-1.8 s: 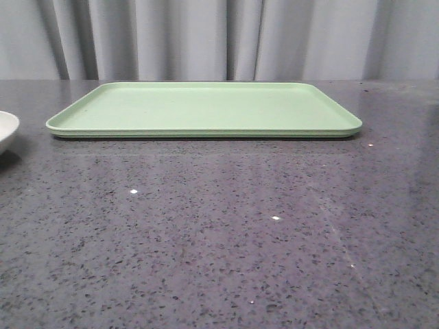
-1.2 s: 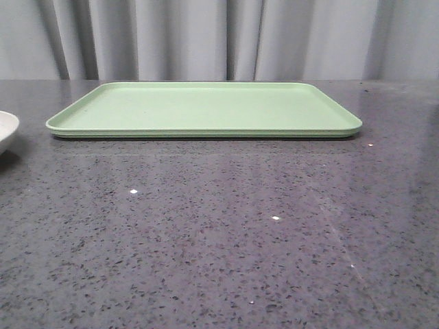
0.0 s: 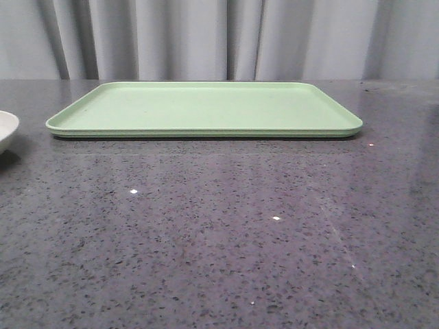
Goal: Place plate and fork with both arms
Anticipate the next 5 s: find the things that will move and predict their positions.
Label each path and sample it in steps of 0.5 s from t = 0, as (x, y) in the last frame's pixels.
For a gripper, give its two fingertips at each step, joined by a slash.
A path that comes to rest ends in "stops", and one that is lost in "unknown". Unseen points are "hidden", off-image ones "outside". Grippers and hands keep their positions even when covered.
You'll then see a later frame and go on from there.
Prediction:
pale pink plate: (7, 130) (7, 130) (7, 130) (7, 130) (7, 130) (7, 130) (7, 130) (5, 128) (10, 131) (20, 136) (76, 116)
yellow fork: hidden hidden hidden hidden hidden hidden hidden hidden (1, 125) (7, 126) (72, 107)

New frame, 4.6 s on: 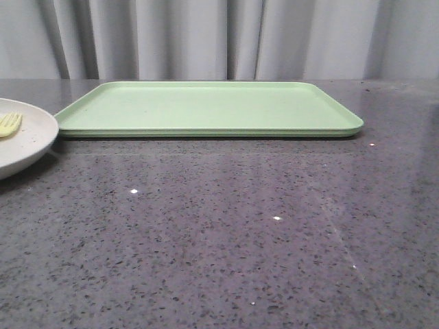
pale pink plate: (23, 137) (90, 110) (157, 83) (211, 66) (213, 86) (214, 100) stops
yellow fork: (8, 126) (88, 103) (167, 79) (231, 65) (232, 86) (231, 99) stops
light blue spoon: hidden hidden hidden (201, 64) (203, 84) (203, 98) stops
robot's left gripper: outside outside (43, 1)/(45, 0) (134, 18)/(136, 17) (139, 43)/(140, 42) (134, 53)/(144, 46) (117, 45)/(134, 36) outside outside outside outside
robot's right gripper: outside outside outside outside outside outside outside outside outside outside (219, 18)/(256, 24)

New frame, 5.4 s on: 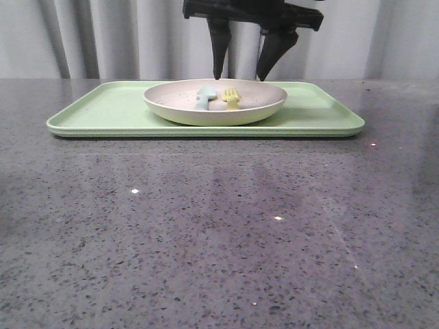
yellow fork: (232, 100) (232, 100) (237, 101) (237, 86) (242, 66) (280, 44) (305, 65) (308, 90) (307, 97) (307, 99) (307, 103)
robot's right gripper: (212, 68)/(247, 73) (212, 100)/(246, 103) (218, 107)/(242, 109) (224, 106)/(237, 107) (225, 63)/(238, 64) (269, 39)/(281, 41) (293, 70)/(305, 71) (291, 90)/(304, 91) (290, 97)/(302, 98) (290, 97)/(302, 98) (284, 97)/(307, 98)

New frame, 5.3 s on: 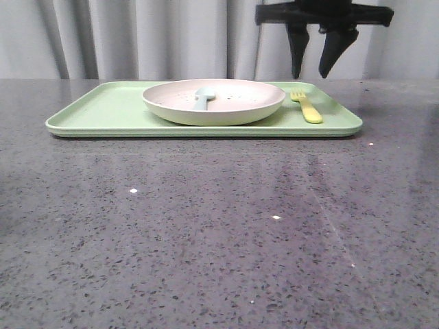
robot's right gripper: (287, 71)/(310, 73) outside outside outside outside stops

